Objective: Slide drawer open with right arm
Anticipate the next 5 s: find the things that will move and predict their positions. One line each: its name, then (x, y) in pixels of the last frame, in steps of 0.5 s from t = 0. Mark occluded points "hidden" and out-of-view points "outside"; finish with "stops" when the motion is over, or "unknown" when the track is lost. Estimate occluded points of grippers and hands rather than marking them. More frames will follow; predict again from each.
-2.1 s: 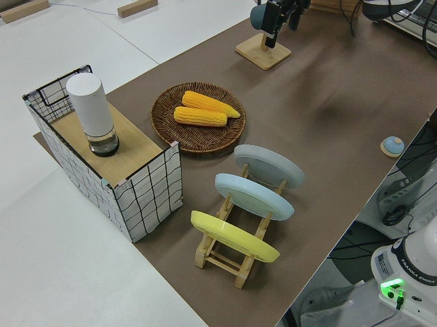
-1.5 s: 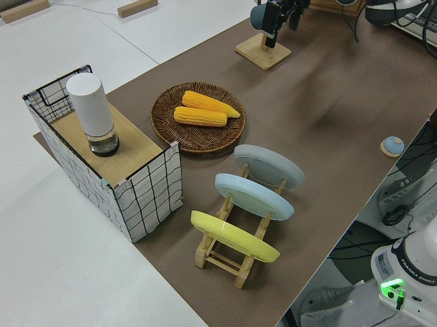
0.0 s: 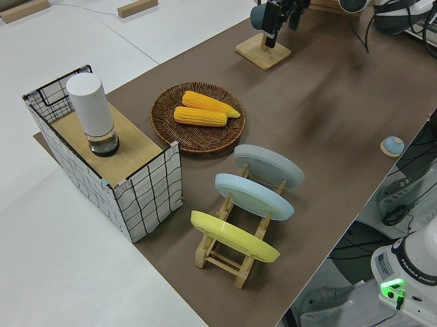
wooden drawer: (339, 2) (343, 2) (346, 3) (349, 3) stops

